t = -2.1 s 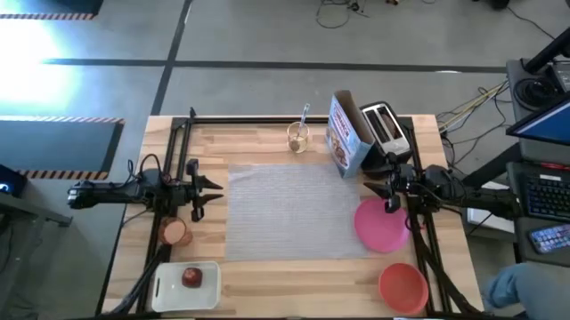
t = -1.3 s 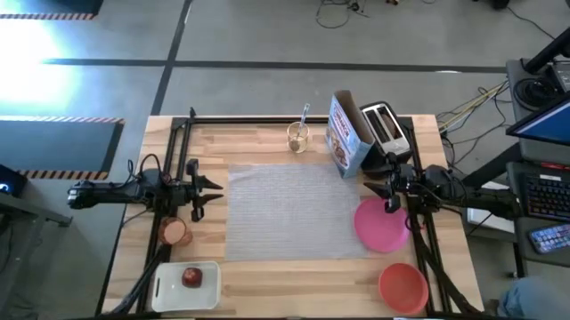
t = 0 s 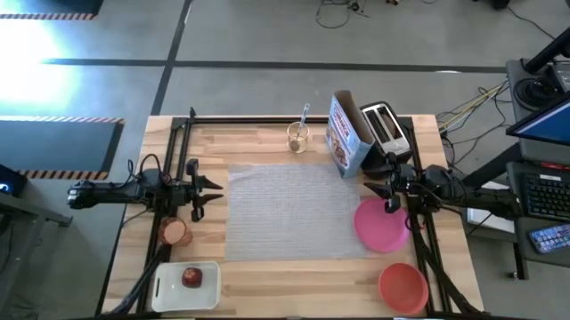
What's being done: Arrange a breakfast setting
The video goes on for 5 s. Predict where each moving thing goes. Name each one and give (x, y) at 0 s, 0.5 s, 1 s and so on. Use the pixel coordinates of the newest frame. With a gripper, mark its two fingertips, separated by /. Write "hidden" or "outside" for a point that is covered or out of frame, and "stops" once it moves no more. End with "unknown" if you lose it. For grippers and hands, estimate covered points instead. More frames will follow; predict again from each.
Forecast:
robot's left gripper: (224, 189)/(224, 195) (223, 189)/(224, 195) (224, 190)/(224, 195) (224, 190)/(224, 195) (223, 189)/(224, 195) (223, 189)/(224, 195) (223, 189)/(224, 195) (224, 190)/(224, 195) (223, 190)/(224, 195) (222, 188)/(222, 193) (198, 172)/(199, 178)

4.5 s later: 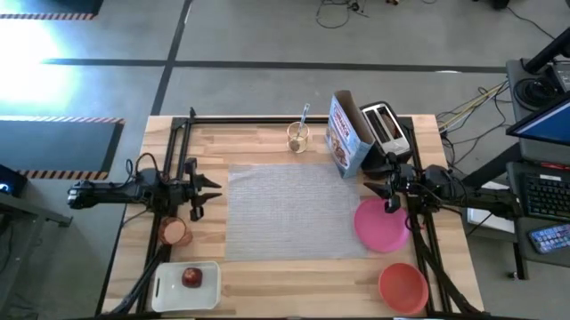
robot's left gripper: (222, 188)/(222, 193) (198, 172)/(199, 178) (196, 171)/(195, 177) (226, 148)/(228, 151) (238, 173)/(241, 175) (235, 195)/(239, 197) (228, 204)/(236, 208) (209, 221)/(222, 224) (189, 224)/(202, 228) (181, 231)/(196, 235) (182, 230)/(196, 236)

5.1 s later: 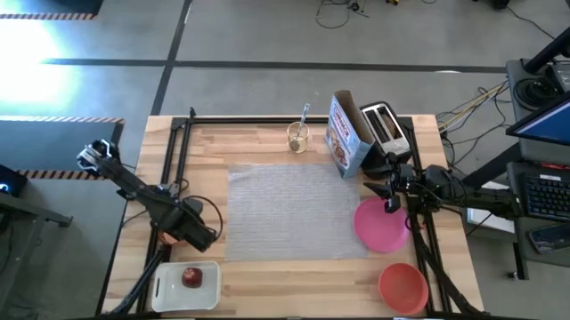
translucent red cup: (175, 232) (176, 231) (180, 227) (196, 218) hidden hidden hidden hidden (266, 137) stops
robot's left gripper: (183, 230)/(196, 236) (187, 230)/(193, 232) (190, 231)/(190, 231) (198, 227)/(198, 227) (224, 191)/(224, 191) (256, 161)/(256, 161) (264, 150)/(264, 150) (265, 148)/(265, 149) (269, 135)/(269, 138) (253, 153)/(256, 161) (238, 192)/(242, 201)

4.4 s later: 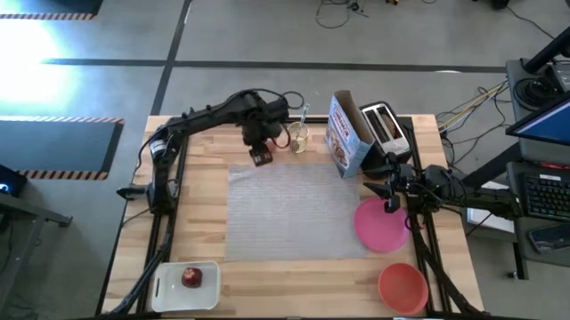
white rectangular tray: (186, 286) (186, 286) (186, 286) (186, 286) (186, 286) (187, 284) (189, 277) (213, 244) (256, 213) (289, 215) (312, 221)
red apple: (191, 277) (191, 277) (191, 277) (191, 277) (191, 277) (191, 276) (195, 269) (201, 235) (245, 206) hidden hidden
robot's left gripper: (255, 149)/(257, 156) (240, 181)/(245, 190) (223, 230)/(230, 238) (214, 254)/(223, 259) (215, 270)/(226, 275) (216, 269)/(219, 272) (218, 274)/(218, 274) (240, 250)/(240, 250) (275, 230)/(275, 230) (303, 240)/(303, 240) (323, 246)/(323, 246)

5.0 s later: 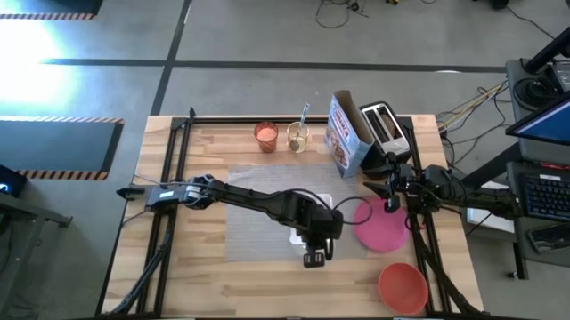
white rectangular tray: (312, 221) (318, 221) (325, 221) stops
robot's left gripper: (323, 246)/(323, 246) (335, 250)/(335, 250) (339, 243)/(339, 251) (318, 230)/(318, 241) (292, 223)/(293, 233) (283, 202)/(285, 212) (280, 204)/(281, 214) (287, 220)/(286, 231) (275, 214)/(274, 226) (269, 212)/(269, 223) (267, 211)/(267, 222)
robot's right gripper: (360, 184)/(360, 175) (360, 184)/(360, 175) (360, 184)/(360, 175) (360, 184)/(360, 175) (360, 184)/(360, 175) (360, 184)/(360, 175) (360, 184)/(360, 175) (361, 179)/(361, 171) (365, 172)/(364, 166) (363, 183)/(368, 179) (365, 208)/(371, 204)

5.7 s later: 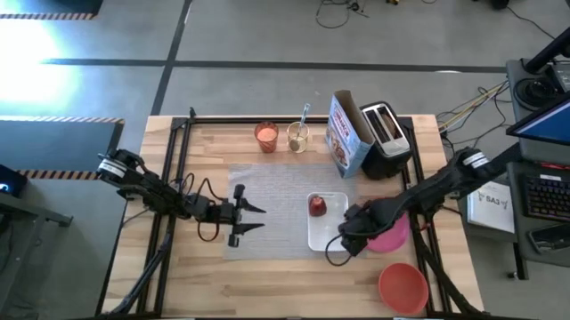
pink plate: (380, 224) (381, 224) (381, 223) (383, 222) (384, 222) (385, 222) (381, 219) (352, 202) (307, 182) (280, 189) (266, 203)
robot's left gripper: (266, 213)/(265, 224) (266, 215)/(264, 225) (266, 214)/(264, 225) (266, 215)/(264, 225) (266, 214)/(265, 225) (266, 214)/(265, 225) (266, 214)/(265, 225) (266, 214)/(265, 225) (264, 207)/(263, 218) (255, 201)/(255, 212) (248, 196)/(249, 208)
robot's right gripper: (359, 241)/(365, 234) (355, 245)/(360, 238) (357, 238)/(360, 234) (364, 247)/(369, 241) (370, 245)/(374, 240) (373, 243)/(373, 243) (373, 245)/(373, 245) (356, 230)/(356, 230) (308, 210)/(308, 210) (289, 210)/(289, 210) (278, 225)/(278, 225)

